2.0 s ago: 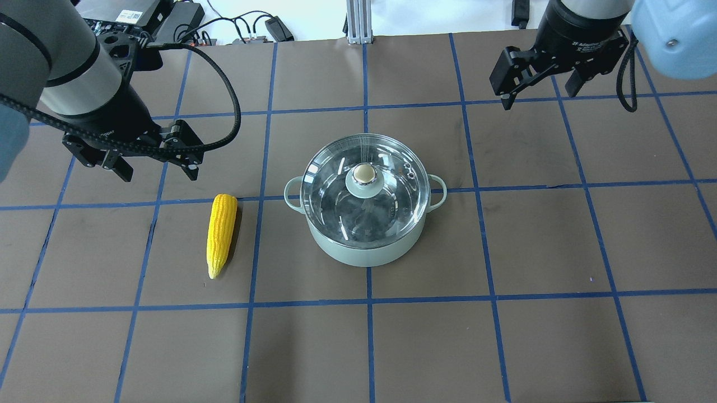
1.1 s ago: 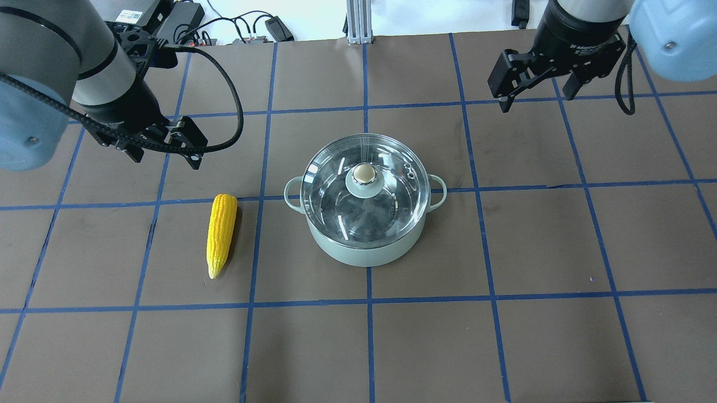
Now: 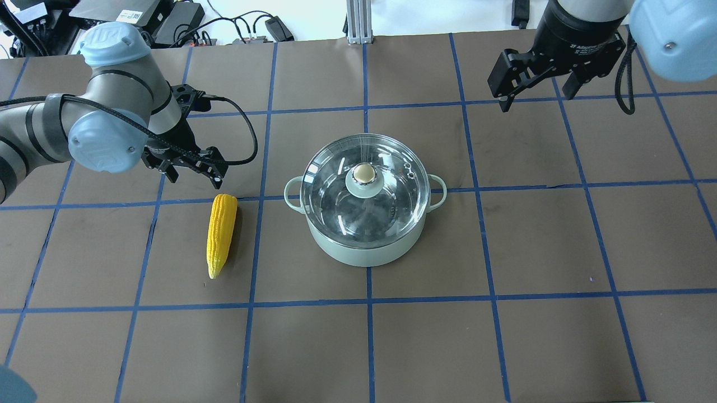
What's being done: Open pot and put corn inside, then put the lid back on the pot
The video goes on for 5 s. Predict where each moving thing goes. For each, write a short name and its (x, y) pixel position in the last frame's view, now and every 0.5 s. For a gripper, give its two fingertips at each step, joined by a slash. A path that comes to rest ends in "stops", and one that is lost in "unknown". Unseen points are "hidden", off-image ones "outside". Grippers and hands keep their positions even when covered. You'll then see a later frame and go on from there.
yellow corn cob: (222, 234) (222, 234) (222, 234) (222, 234) (222, 234) (221, 233) (216, 222) (211, 212) (182, 174) (158, 141) (157, 134)
robot's left gripper: (178, 180)/(219, 186) (174, 191)/(214, 192) (192, 197)/(230, 194) (199, 202)/(235, 199) (202, 211)/(238, 208) (208, 221)/(239, 219) (215, 218)/(233, 217) (209, 206)/(227, 201) (175, 156)/(191, 152) (145, 119)/(164, 116) (153, 113)/(174, 113)
robot's right gripper: (506, 106)/(566, 95) (506, 106)/(566, 95) (506, 105)/(566, 93) (508, 103)/(567, 92) (511, 111)/(571, 99) (511, 114)/(570, 102) (511, 114)/(571, 103) (508, 113)/(568, 103) (402, 136)/(457, 132) (347, 181)/(396, 180) (345, 181)/(390, 183)

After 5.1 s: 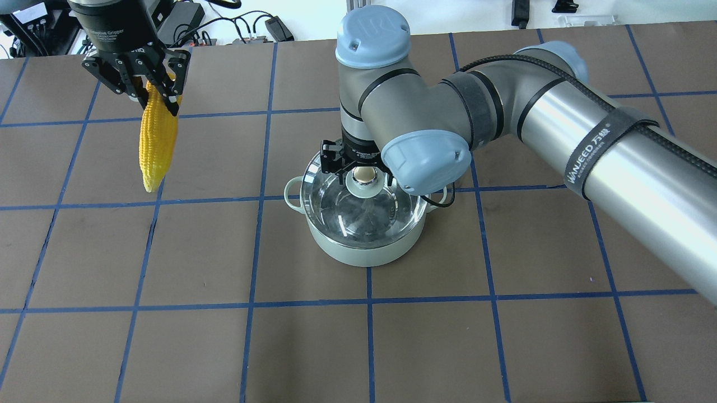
yellow corn cob: (158, 133) (161, 130) (168, 126) (188, 122) (208, 117) (274, 128) (328, 149) (348, 164) (355, 175) (366, 188) (379, 199)
glass pot lid with knob: (365, 190) (365, 190) (371, 187) (392, 174) (413, 161) (475, 146) (497, 147) (499, 149) stops
robot's left gripper: (154, 111)/(174, 112) (156, 107)/(176, 107) (159, 108)/(179, 108) (166, 106)/(186, 106) (194, 98)/(213, 96) (265, 102)/(283, 99) (328, 129)/(346, 129) (347, 146)/(363, 146) (350, 163)/(366, 164) (325, 146)/(367, 150) (282, 122)/(330, 127)
robot's right gripper: (346, 178)/(389, 180) (347, 173)/(387, 176) (352, 173)/(383, 175) (356, 164)/(381, 166) (389, 142)/(416, 145) (474, 118)/(504, 120) (487, 123)/(518, 124) stops

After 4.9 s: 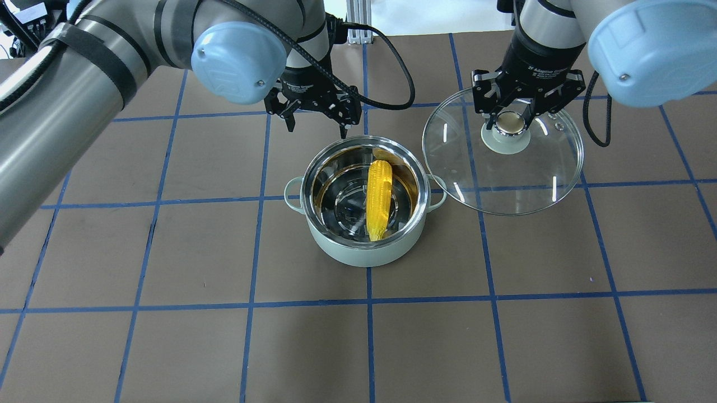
glass pot lid with knob: (503, 151) (503, 151) (458, 162) (393, 179) (373, 188) (367, 193) stops
robot's left gripper: (294, 128)/(342, 134) (212, 106)/(261, 107) (165, 101)/(218, 99) (161, 101)/(214, 100) (160, 101)/(214, 100) (162, 102)/(215, 101) (162, 102)/(215, 101) (162, 102)/(216, 101) (162, 102)/(216, 100) (169, 102)/(222, 100) (178, 100)/(230, 99)
robot's right gripper: (491, 125)/(522, 125) (493, 125)/(523, 125) (450, 136)/(480, 139) (376, 160)/(404, 163) (363, 167)/(389, 170) (357, 176)/(383, 178) stops

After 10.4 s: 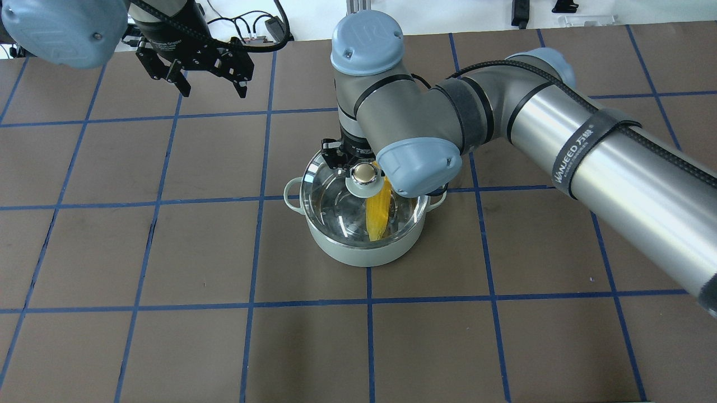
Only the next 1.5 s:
robot's right gripper: (354, 174)/(380, 173) (358, 162)/(408, 161) (460, 127)/(521, 125) (503, 130)/(568, 124)

